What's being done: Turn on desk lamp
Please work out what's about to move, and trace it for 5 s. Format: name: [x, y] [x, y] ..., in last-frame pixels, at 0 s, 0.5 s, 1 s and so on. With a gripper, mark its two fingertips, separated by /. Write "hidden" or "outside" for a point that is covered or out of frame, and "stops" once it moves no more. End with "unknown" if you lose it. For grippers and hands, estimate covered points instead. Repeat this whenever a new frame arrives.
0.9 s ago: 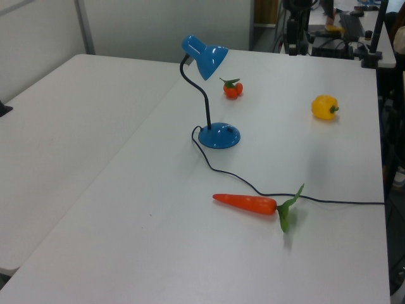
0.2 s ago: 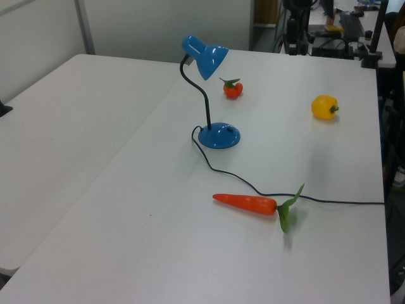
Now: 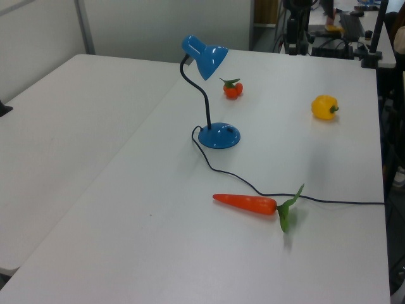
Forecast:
black robot gripper: [293, 54]/[292, 52] [293, 55]/[292, 52] [294, 55]/[294, 52] [294, 57]/[293, 55] [284, 80]/[284, 78] [271, 104]/[272, 101] [251, 119]/[251, 117] [237, 123]/[237, 121] [230, 128]/[230, 125] [227, 129]/[228, 127] [227, 130]/[227, 127]

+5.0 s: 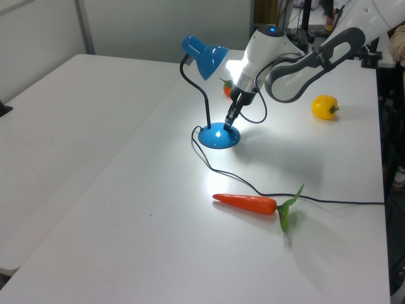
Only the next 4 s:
black robot gripper: [227, 130]/[227, 127] [227, 130]/[228, 127] [236, 126]/[237, 124] [262, 107]/[262, 104] [282, 76]/[283, 74] [291, 55]/[291, 53] [289, 53]/[289, 51] stops

